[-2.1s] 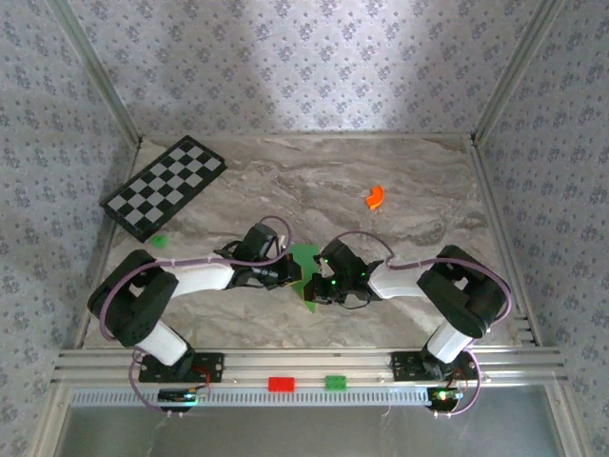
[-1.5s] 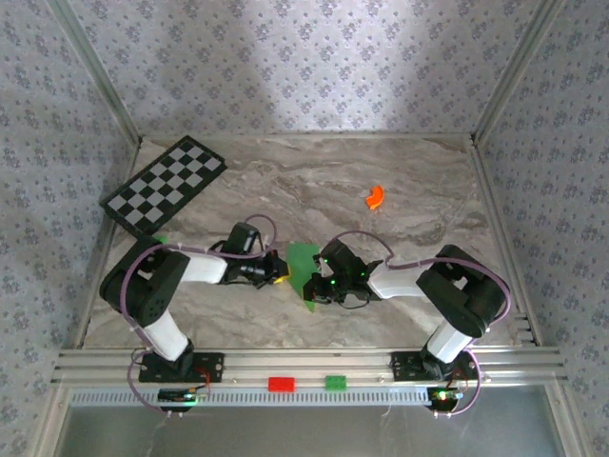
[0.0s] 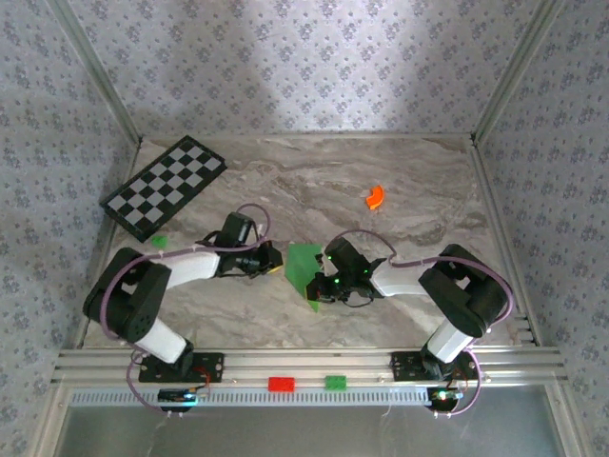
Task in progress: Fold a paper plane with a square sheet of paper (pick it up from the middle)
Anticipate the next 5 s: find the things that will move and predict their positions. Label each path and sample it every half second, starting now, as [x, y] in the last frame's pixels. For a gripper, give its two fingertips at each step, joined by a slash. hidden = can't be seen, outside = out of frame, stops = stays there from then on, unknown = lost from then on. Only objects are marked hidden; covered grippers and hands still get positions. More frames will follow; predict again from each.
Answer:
robot's left gripper: [283, 264]/[283, 263] [298, 280]/[298, 280] [299, 280]/[299, 280] [297, 282]/[297, 282] [289, 271]/[294, 269] [270, 275]/[278, 269] [273, 280]/[281, 274] [274, 272]/[283, 263] [283, 270]/[291, 261] [294, 266]/[300, 260] [298, 261]/[299, 259]
robot's right gripper: [309, 297]/[309, 297] [308, 297]/[308, 297] [311, 300]/[311, 300] [328, 305]/[330, 306] [330, 285]/[340, 285] [320, 283]/[330, 284] [313, 283]/[316, 284] [316, 280]/[316, 280] [317, 277]/[317, 277] [320, 278]/[320, 278] [323, 277]/[327, 279]

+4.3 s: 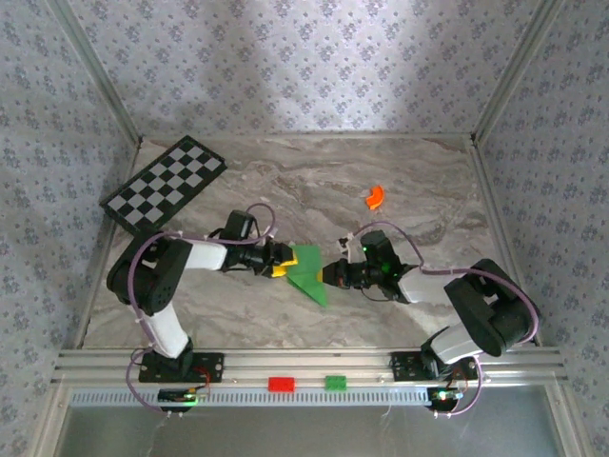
robot's left gripper: [291, 268]/[297, 261] [297, 263]/[300, 259] [292, 261]/[292, 261] [291, 257]/[294, 254] [294, 254]/[296, 252] [295, 254]/[296, 253] [295, 254]/[296, 253] [295, 255]/[296, 254] [294, 256]/[297, 253] [280, 259]/[289, 249] [278, 261]/[288, 252]
robot's right gripper: [319, 276]/[319, 276] [322, 279]/[322, 279] [337, 271]/[347, 272] [353, 271]/[364, 271] [317, 294]/[326, 285] [315, 292]/[323, 284] [315, 287]/[319, 283] [315, 286]/[317, 284] [315, 286]/[316, 286] [316, 283]/[316, 283] [312, 282]/[313, 282]

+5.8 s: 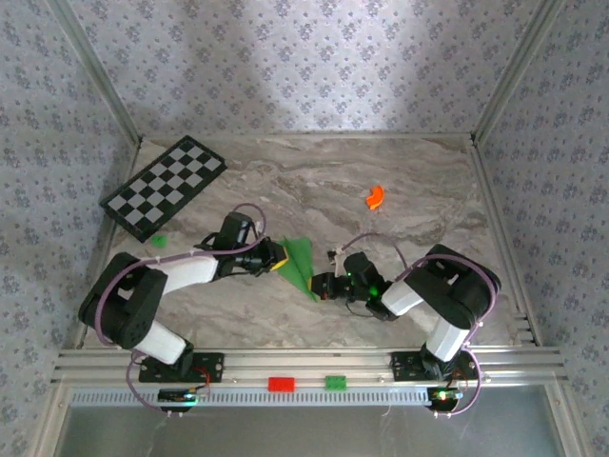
robot's left gripper: [285, 259]/[288, 257] [299, 257]/[300, 257] [301, 258]/[301, 258] [302, 260]/[302, 259] [302, 260]/[303, 260] [303, 261]/[304, 260] [304, 262]/[305, 262] [309, 266]/[310, 266] [306, 270]/[307, 270] stops
robot's right gripper: [309, 283]/[309, 283] [310, 282]/[310, 282] [310, 282]/[310, 282] [310, 282]/[310, 282] [310, 282]/[311, 282] [311, 282]/[311, 282] [309, 282]/[315, 284] [337, 273]/[346, 275] [325, 285]/[325, 285] [308, 287]/[308, 287] [307, 291]/[307, 291]

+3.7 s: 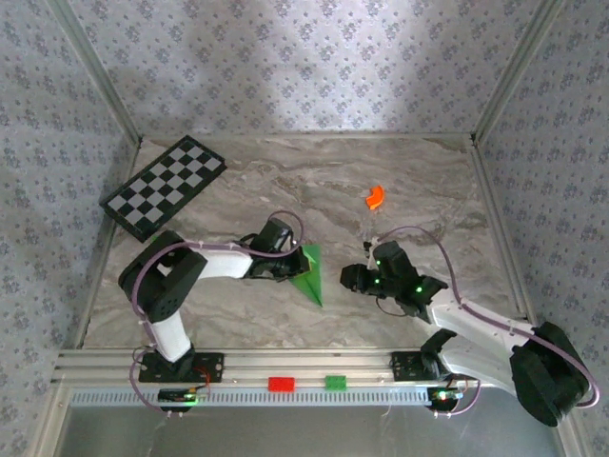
robot's right gripper: [341, 276]/[345, 277] [312, 284]/[313, 284] [305, 287]/[305, 287] [310, 292]/[310, 292] [313, 295]/[313, 295] [320, 302]/[320, 302] [330, 307]/[331, 307] [312, 276]/[312, 276] [310, 280]/[310, 280] [314, 283]/[314, 283] [314, 284]/[314, 284]

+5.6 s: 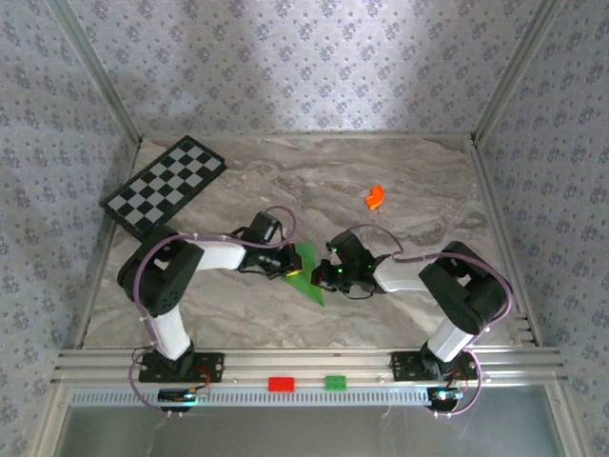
robot's left gripper: [301, 268]/[301, 268] [291, 249]/[291, 249] [304, 255]/[305, 255] [296, 256]/[296, 256] [279, 241]/[279, 241] [305, 257]/[306, 257] [305, 272]/[305, 272] stops
robot's right gripper: [313, 283]/[313, 283] [312, 283]/[313, 283] [313, 283]/[313, 283] [313, 283]/[313, 283] [313, 284]/[313, 284] [313, 284]/[313, 284] [314, 286]/[314, 286] [307, 289]/[307, 289] [313, 294]/[313, 294] [325, 307]/[326, 307] [336, 303]/[337, 303]

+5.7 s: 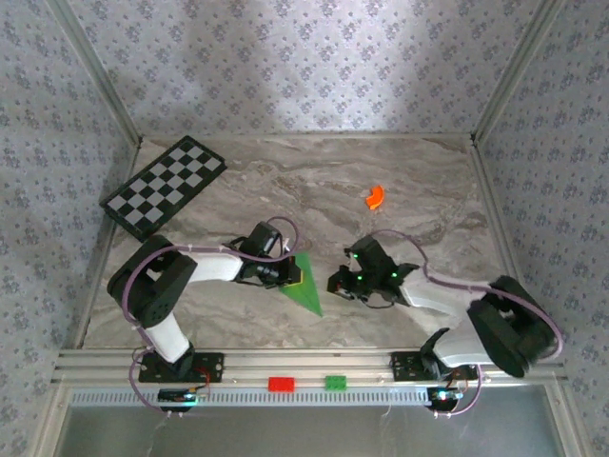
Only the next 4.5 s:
robot's left gripper: [300, 280]/[300, 280] [300, 280]/[300, 280] [306, 274]/[306, 274] [296, 275]/[296, 275] [275, 246]/[275, 246] [294, 268]/[294, 268] [294, 273]/[294, 273] stops
robot's right gripper: [328, 289]/[328, 289] [307, 291]/[307, 291] [308, 293]/[308, 293] [308, 293]/[308, 293] [308, 293]/[308, 293] [309, 293]/[309, 293] [302, 284]/[302, 284] [300, 289]/[301, 289] [311, 300]/[311, 300] [325, 311]/[325, 311]

